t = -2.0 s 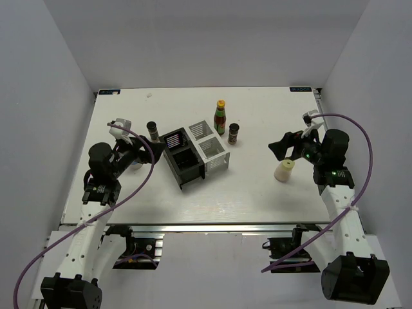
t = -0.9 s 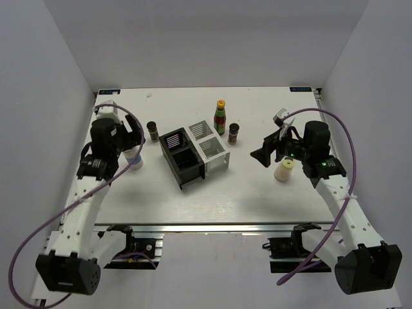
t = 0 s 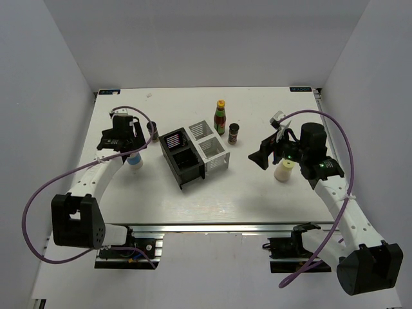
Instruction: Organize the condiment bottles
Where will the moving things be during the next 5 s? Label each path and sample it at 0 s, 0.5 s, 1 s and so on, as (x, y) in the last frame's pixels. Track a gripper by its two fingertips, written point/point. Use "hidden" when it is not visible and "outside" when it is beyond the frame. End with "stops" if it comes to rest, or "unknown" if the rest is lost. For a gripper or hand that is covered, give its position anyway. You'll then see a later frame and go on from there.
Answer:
blue-label shaker with silver lid: (133, 158) (133, 158) (136, 150) (153, 134) (166, 134) (171, 136) (173, 139) (175, 144) stops
robot's left gripper: (118, 149)/(139, 144) (122, 149)/(137, 145) (121, 142)/(137, 138) (135, 126)/(152, 123) (153, 121)/(169, 120) (160, 122)/(176, 121) (164, 127)/(180, 127) (164, 133)/(184, 134) (155, 123)/(178, 123) (133, 139)/(157, 137) (130, 138)/(155, 136)
robot's right gripper: (248, 155)/(261, 142) (249, 155)/(262, 142) (249, 155)/(262, 142) (249, 155)/(262, 142) (249, 155)/(262, 142) (249, 155)/(262, 142) (249, 155)/(261, 143) (248, 156)/(261, 143) (248, 158)/(261, 145) (257, 149)/(275, 139) (275, 161)/(294, 154)

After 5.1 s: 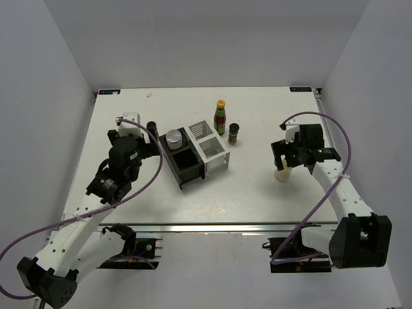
cream bottle with yellow lid: (284, 170) (284, 170) (282, 166) (262, 148) (224, 126) (200, 119) (201, 122) (201, 127) (201, 131) (201, 135) (201, 135)
robot's right gripper: (276, 163)/(295, 156) (278, 167)/(295, 161) (281, 167)/(291, 164) (262, 145)/(271, 137) (217, 123)/(224, 114) (198, 118)/(205, 109) (199, 122)/(205, 113) (199, 127)/(206, 118) (197, 133)/(203, 124) (194, 134)/(205, 119) (208, 108)/(223, 95)

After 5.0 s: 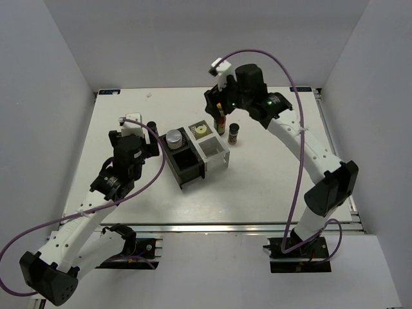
red sauce bottle with green label: (220, 118) (220, 118) (220, 118) (220, 118) (220, 118) (220, 118) (220, 118) (221, 115) (221, 111) (224, 103) (225, 97)
robot's right gripper: (206, 110)/(220, 98) (221, 104)/(237, 95) (216, 107)/(230, 99) (215, 107)/(227, 100) (214, 108)/(224, 102) (216, 108)/(222, 104) (217, 107)/(222, 104) (217, 102)/(223, 99) (218, 97)/(224, 94) (220, 88)/(226, 84) (221, 80)/(228, 75)

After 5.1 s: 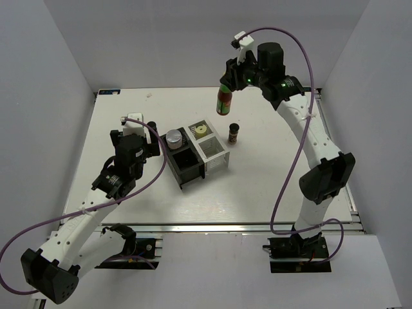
red sauce bottle with green label: (225, 97) (219, 111) (209, 128) (210, 136) (210, 144) (210, 148) stops
black-capped spice jar: (153, 132) (153, 132) (153, 132) (153, 132) (153, 132) (153, 132) (153, 132) (153, 132) (153, 132) (153, 132) (145, 122)
robot's left gripper: (128, 139)/(153, 138) (128, 139)/(153, 138) (128, 139)/(153, 138) (128, 139)/(153, 138) (128, 139)/(153, 138) (128, 139)/(153, 138) (131, 130)/(146, 128) (137, 126)/(156, 123) (142, 127)/(159, 124) (146, 128)/(155, 126) (137, 119)/(147, 118)
robot's right gripper: (221, 80)/(228, 75) (210, 102)/(216, 97) (204, 113)/(210, 108) (206, 126)/(211, 120) (207, 141)/(212, 135) (209, 129)/(221, 112) (239, 128)/(248, 115) (241, 148)/(246, 135) stops

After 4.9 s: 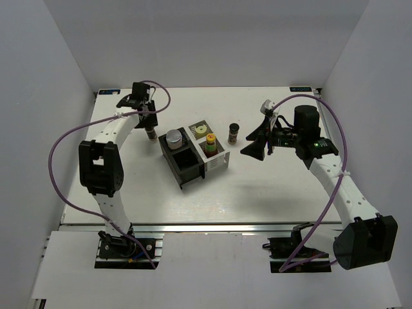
black-capped spice jar: (150, 130) (146, 118) (162, 130) (179, 143) (187, 151) (187, 158) (188, 163) stops
robot's left gripper: (143, 127)/(153, 125) (125, 111)/(137, 109) (149, 126)/(160, 125) (176, 138)/(187, 140) (179, 143)/(191, 146) (181, 148)/(192, 151) (183, 151)/(193, 154) (177, 148)/(194, 154) (178, 141)/(193, 145) (140, 143)/(165, 145) (135, 153)/(159, 154)
robot's right gripper: (240, 150)/(246, 138) (240, 150)/(245, 138) (241, 150)/(246, 138) (243, 148)/(249, 137) (244, 148)/(249, 137) (244, 148)/(250, 137) (244, 148)/(250, 137) (244, 148)/(249, 137) (244, 149)/(250, 137) (233, 128)/(248, 119) (228, 129)/(243, 122)

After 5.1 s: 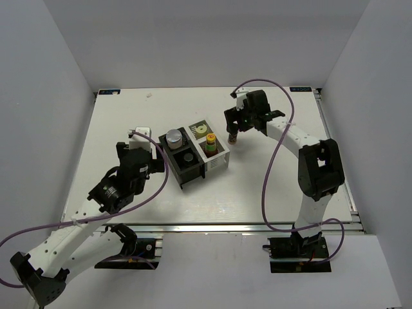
black-capped spice jar: (233, 134) (233, 134) (236, 128) (236, 114) (205, 129) (180, 156) (179, 156) (180, 149) stops
robot's left gripper: (135, 153)/(159, 154) (135, 154)/(159, 155) (133, 155)/(158, 155) (129, 154)/(154, 154) (124, 155)/(149, 153) (120, 155)/(145, 152) stops
robot's right gripper: (228, 130)/(243, 122) (229, 132)/(240, 126) (231, 130)/(239, 126) (245, 110)/(254, 102) (207, 130)/(212, 120) (179, 160)/(182, 150) (175, 157)/(178, 148) (178, 149)/(182, 140) stops

